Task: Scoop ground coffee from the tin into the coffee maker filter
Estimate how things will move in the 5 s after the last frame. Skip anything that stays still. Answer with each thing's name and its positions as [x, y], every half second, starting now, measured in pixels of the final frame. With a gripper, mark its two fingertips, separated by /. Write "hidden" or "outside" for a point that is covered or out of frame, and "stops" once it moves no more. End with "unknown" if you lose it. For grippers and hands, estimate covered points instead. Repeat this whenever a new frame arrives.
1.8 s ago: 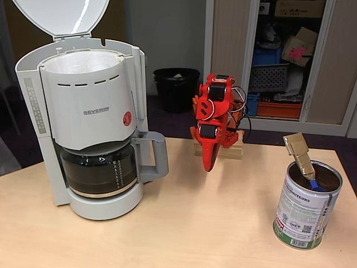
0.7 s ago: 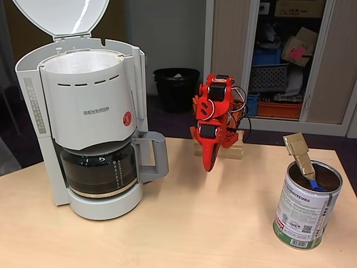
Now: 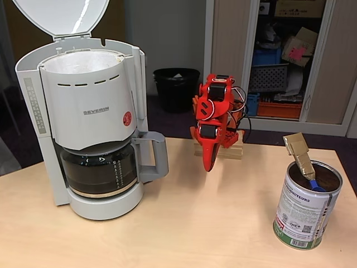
gripper: [209, 170]/[209, 170] [215, 172]/[215, 172] [232, 166]/[232, 165] [253, 142]/[252, 137] [263, 153]/[266, 151] [273, 155]/[281, 153] [285, 152]/[294, 149] [294, 158]/[303, 156] [301, 160]/[306, 159] [307, 159]/[308, 159] [315, 153]/[316, 153]

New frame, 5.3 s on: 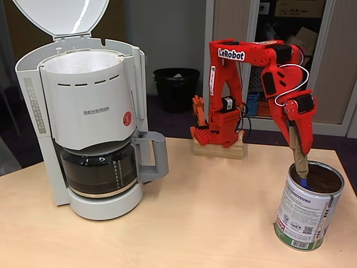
blue scoop with taped handle: [301, 161] [297, 160] [300, 162] [305, 164] [312, 163] [320, 160] [333, 159] [328, 154] [315, 147] [321, 138] [338, 116]
white and green coffee tin: [309, 206] [309, 206] [309, 206] [310, 207] [310, 207] [310, 206] [313, 206] [316, 205] stops
gripper: [302, 154]/[303, 154] [294, 153]/[295, 153] [292, 160]/[293, 160] [304, 162]/[305, 162] [309, 156]/[311, 156] [318, 152]/[319, 152] [339, 150]/[340, 150] [331, 147]/[332, 147] [317, 138]/[318, 138] [323, 128]/[324, 128] [339, 110]/[340, 109]

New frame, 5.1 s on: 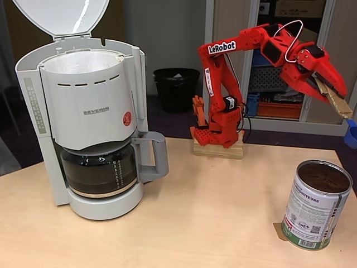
blue scoop with taped handle: [343, 111] [311, 91] [235, 63] [160, 34] [115, 21] [117, 28] [118, 36] [118, 34] [118, 25] [115, 19] [111, 17]
gripper: [343, 100]/[344, 99] [314, 82]/[315, 80] [199, 53]/[199, 51] [135, 32]/[135, 31] [136, 9]/[136, 7] [128, 14]/[127, 12] [127, 23]/[126, 23] [134, 26]/[134, 25] [127, 5]/[126, 5] outside [120, 1]/[120, 1]

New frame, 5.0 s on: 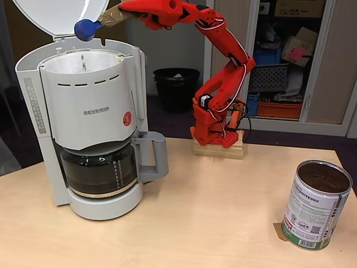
blue scoop with taped handle: [111, 17] [111, 13] [119, 11] [163, 9] [220, 50] [268, 86] [295, 126] [311, 139] [320, 151] [323, 163] [321, 167]
gripper: [120, 1]/[120, 1] outside outside [178, 11]/[178, 10] [230, 54]/[230, 53] [275, 85]/[275, 84] [297, 122]/[298, 121] [318, 127]/[318, 126] [326, 143]/[326, 142] [327, 157]/[327, 157] [334, 159]/[335, 159]

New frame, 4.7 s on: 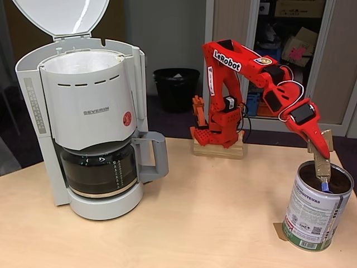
blue scoop with taped handle: [323, 167] [319, 166] [315, 166] stops
gripper: [329, 160]/[329, 160] [333, 160]/[335, 160] [333, 147]/[335, 146] [324, 135]/[327, 133] [325, 121]/[326, 118] [261, 146]/[261, 146] [232, 161]/[232, 161] [213, 167]/[213, 167] [210, 172]/[210, 172] stops

